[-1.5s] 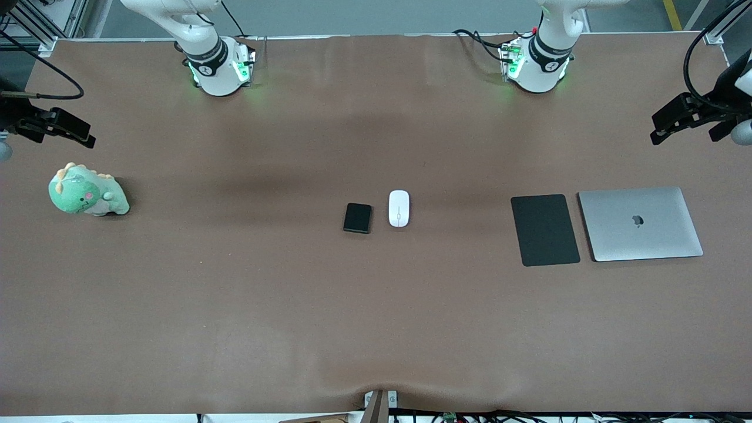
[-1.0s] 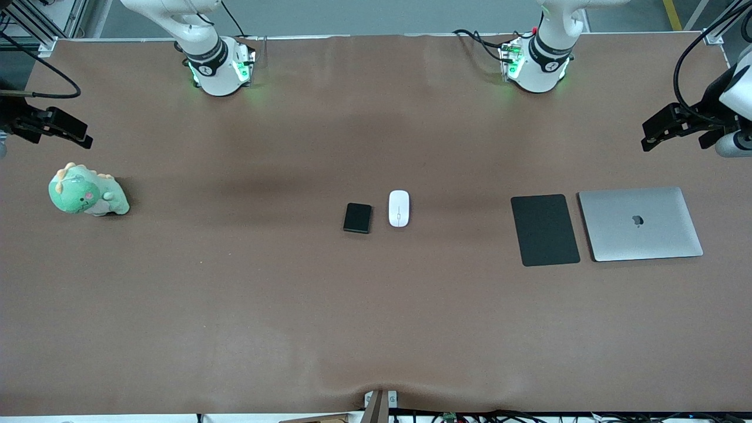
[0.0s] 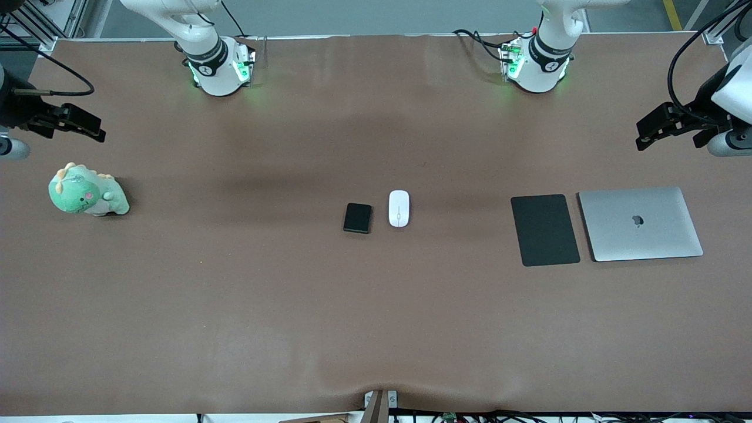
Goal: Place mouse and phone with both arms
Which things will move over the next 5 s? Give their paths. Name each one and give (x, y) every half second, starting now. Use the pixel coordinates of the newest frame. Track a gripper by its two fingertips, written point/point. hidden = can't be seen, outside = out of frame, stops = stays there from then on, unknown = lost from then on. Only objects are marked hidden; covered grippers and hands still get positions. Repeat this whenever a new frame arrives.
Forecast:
robot's left gripper: (640, 147)/(693, 144) (635, 142)/(688, 140) (629, 140)/(682, 139) (562, 157)/(611, 160) (475, 190)/(515, 195) (426, 202)/(461, 206) (396, 206)/(428, 209) (391, 207)/(422, 209) (387, 205)/(417, 206) stops
robot's right gripper: (55, 135)/(102, 138) (66, 132)/(113, 134) (50, 125)/(99, 128) (43, 106)/(94, 109) (30, 122)/(83, 125) (37, 125)/(88, 128) (45, 132)/(93, 134) (51, 126)/(99, 129) (67, 134)/(113, 134) (80, 129)/(125, 127) (67, 134)/(111, 133)

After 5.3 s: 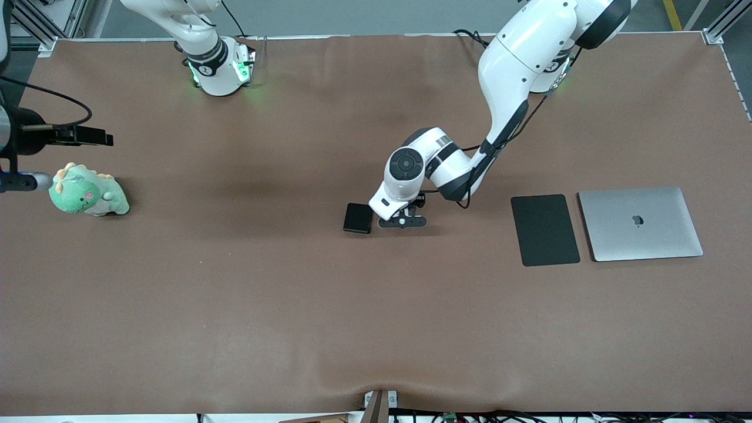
white computer mouse: hidden hidden hidden hidden (543, 221) (566, 222) (577, 222) (578, 222) (572, 220) (562, 220) (552, 222)
robot's left gripper: (388, 208)/(406, 207) (395, 215)/(414, 213) (443, 225)/(465, 223) (508, 229)/(531, 227) (539, 232)/(563, 228) (570, 231)/(594, 229) (568, 231)/(591, 229) (569, 231)/(592, 229) (563, 227)/(586, 225) (550, 223)/(572, 222) (541, 224)/(561, 223)
robot's right gripper: (69, 140)/(111, 140) (95, 149)/(137, 146) (147, 181)/(185, 174) (204, 197)/(242, 193) (270, 215)/(306, 214) (306, 225)/(339, 226) (331, 221)/(362, 223) (334, 218)/(365, 221) (340, 216)/(369, 221) stops

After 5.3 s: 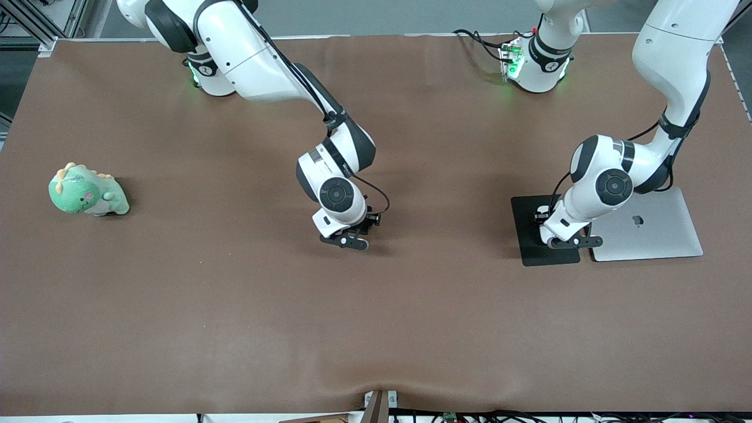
small black phone: (357, 217) (347, 218) (337, 219) (311, 216) (259, 207) (213, 201) (191, 202) (180, 202) (169, 202) stops
robot's left gripper: (538, 224)/(557, 224) (533, 229)/(553, 228) (539, 240)/(570, 238) (587, 246)/(629, 241) (630, 206)/(681, 202) (649, 176)/(702, 172) (652, 147)/(704, 143) (642, 139)/(694, 137) stops
robot's right gripper: (347, 216)/(371, 221) (346, 214)/(370, 220) (324, 214)/(350, 222) (298, 210)/(325, 219) (244, 203)/(271, 212) (204, 195)/(230, 202) (177, 204)/(203, 207) (153, 204)/(177, 205) stops

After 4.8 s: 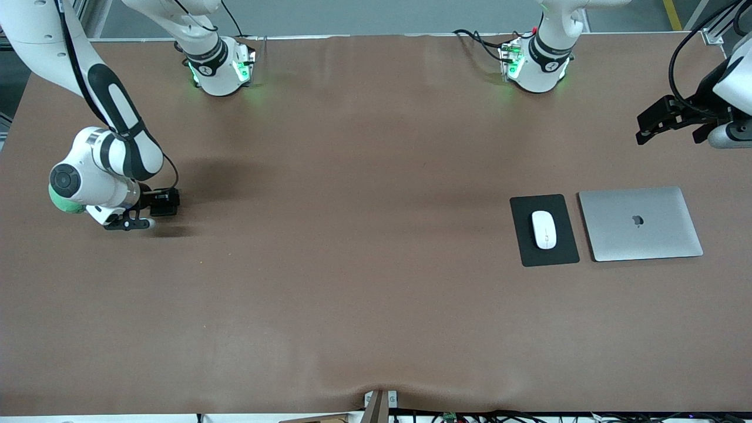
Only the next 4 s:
robot's left gripper: (640, 141)/(692, 139) (631, 141)/(683, 141) (630, 150)/(682, 150) (627, 154)/(679, 154) (627, 154)/(679, 154) (625, 156)/(676, 156) (623, 158)/(674, 158) (628, 145)/(680, 145) (632, 126)/(685, 125)
robot's right gripper: (153, 203)/(176, 201) (146, 201)/(174, 199) (143, 209)/(172, 204) (127, 220)/(160, 210) (75, 239)/(115, 227) (38, 217)/(78, 205) (4, 148)/(54, 134) (21, 125)/(70, 112) (22, 121)/(73, 110)

